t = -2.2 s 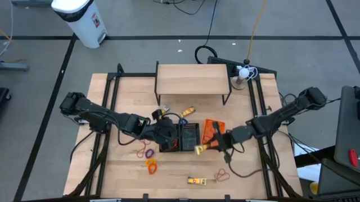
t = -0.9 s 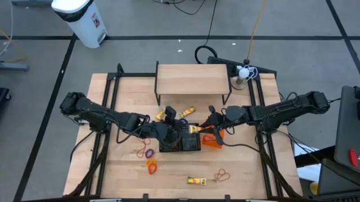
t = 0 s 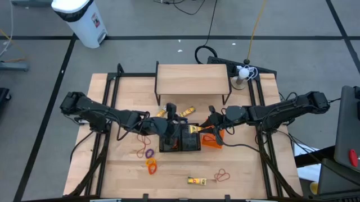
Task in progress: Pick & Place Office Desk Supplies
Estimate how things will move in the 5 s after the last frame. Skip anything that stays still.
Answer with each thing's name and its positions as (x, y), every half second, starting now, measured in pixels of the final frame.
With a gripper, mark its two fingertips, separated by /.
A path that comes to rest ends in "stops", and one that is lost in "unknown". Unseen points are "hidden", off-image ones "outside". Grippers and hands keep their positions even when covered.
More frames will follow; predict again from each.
robot's left gripper: (188, 119)/(187, 125) (190, 120)/(188, 131) (192, 117)/(189, 124) (193, 122)/(189, 129) (195, 126)/(192, 134) (197, 126)/(193, 133) (196, 124)/(193, 131) (195, 127)/(194, 129) (193, 128)/(193, 129) (193, 128)/(192, 129) (189, 127)/(189, 128)
robot's right gripper: (198, 131)/(198, 129) (198, 131)/(198, 129) (198, 131)/(198, 129) (198, 131)/(198, 129) (198, 130)/(197, 129) (198, 131)/(198, 129) (198, 131)/(197, 129) (198, 131)/(198, 129) (198, 131)/(197, 128) (199, 134)/(197, 126) (200, 131)/(199, 121)

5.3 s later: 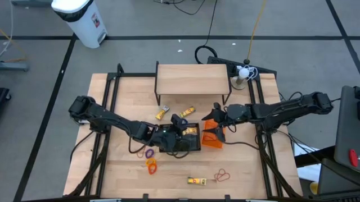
robot's left gripper: (186, 129)/(186, 130) (181, 132)/(181, 133) (181, 133)/(181, 134) (182, 130)/(182, 131) (183, 134)/(182, 137) (186, 130)/(184, 136) (180, 122)/(179, 128) (179, 97)/(180, 103) (180, 100)/(183, 106) (181, 118)/(182, 125) (163, 141)/(163, 147)
robot's right gripper: (203, 130)/(202, 120) (209, 127)/(208, 117) (210, 124)/(210, 114) (210, 124)/(210, 114) (210, 124)/(210, 114) (210, 125)/(210, 115) (209, 124)/(209, 114) (207, 113)/(210, 102) (209, 114)/(211, 105) (214, 129)/(213, 120) (206, 145)/(205, 134)

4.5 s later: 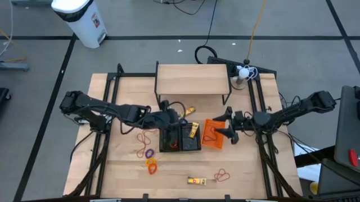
robot's left gripper: (181, 118)/(182, 125) (163, 141)/(163, 147) (155, 151)/(156, 157) (150, 149)/(152, 155) (146, 152)/(148, 158) (147, 153)/(149, 158) (151, 151)/(152, 156) (148, 153)/(150, 158) (149, 156)/(149, 157) (148, 156)/(148, 156) (148, 149)/(148, 149)
robot's right gripper: (214, 129)/(213, 120) (206, 145)/(205, 134) (204, 138)/(203, 127) (202, 127)/(202, 117) stops

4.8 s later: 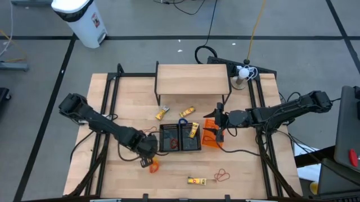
purple hair tie: hidden hidden hidden hidden hidden (168, 135) hidden (167, 143) stops
robot's left gripper: (147, 151)/(147, 152) (151, 144)/(151, 145) (148, 144)/(148, 144) (149, 144)/(149, 144) (161, 140)/(161, 140) (166, 135)/(166, 135) (169, 134)/(170, 139) (168, 133)/(169, 138) (165, 126)/(167, 130) (166, 120)/(168, 124) (166, 124)/(168, 129)
robot's right gripper: (203, 127)/(203, 117) (202, 126)/(203, 116) (202, 126)/(203, 116) (202, 126)/(203, 116) (200, 123)/(201, 113) (199, 122)/(200, 111) (199, 122)/(200, 111) (203, 122)/(205, 112) (205, 123)/(207, 113) (198, 118)/(201, 109) (187, 118)/(190, 110)

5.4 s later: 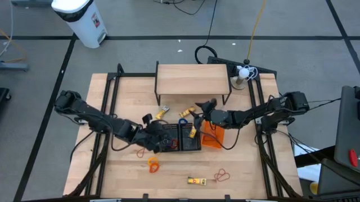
robot's right gripper: (189, 110)/(195, 104) (192, 110)/(198, 105) (192, 114)/(198, 109) (191, 116)/(196, 111) (182, 118)/(187, 112) (186, 114)/(192, 109) (185, 114)/(190, 109) (181, 116)/(185, 110) (184, 119)/(186, 112) (187, 116)/(189, 108) (188, 114)/(189, 106)

